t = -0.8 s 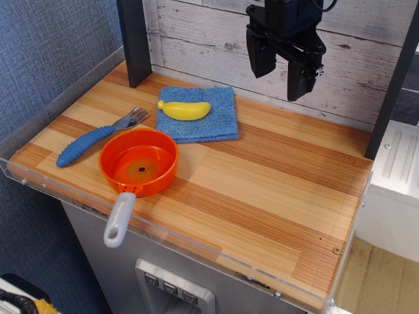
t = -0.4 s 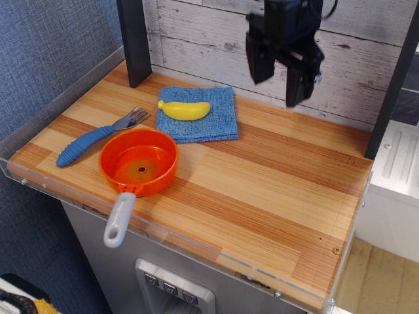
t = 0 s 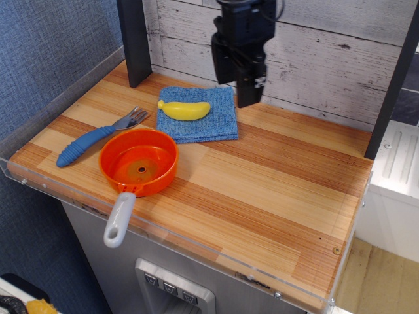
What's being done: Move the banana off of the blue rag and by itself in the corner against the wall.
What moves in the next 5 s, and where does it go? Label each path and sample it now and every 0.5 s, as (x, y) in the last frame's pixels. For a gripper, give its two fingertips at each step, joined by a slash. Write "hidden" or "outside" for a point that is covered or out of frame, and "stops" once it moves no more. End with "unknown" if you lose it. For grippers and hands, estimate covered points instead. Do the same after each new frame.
yellow toy banana: (185, 111) (185, 111) (185, 111) (184, 111) (179, 106) (178, 92) (212, 83) (266, 93) (301, 121) (313, 134) (314, 135)
black robot gripper: (227, 82)/(249, 105) (196, 84)/(204, 108) (180, 93)/(185, 117) (171, 103)/(175, 125) (170, 111)/(172, 122) (169, 96)/(171, 106) (203, 89)/(205, 100) (256, 99)/(257, 110) (290, 126)/(292, 137) (301, 135)/(307, 154) (300, 129)/(310, 156)

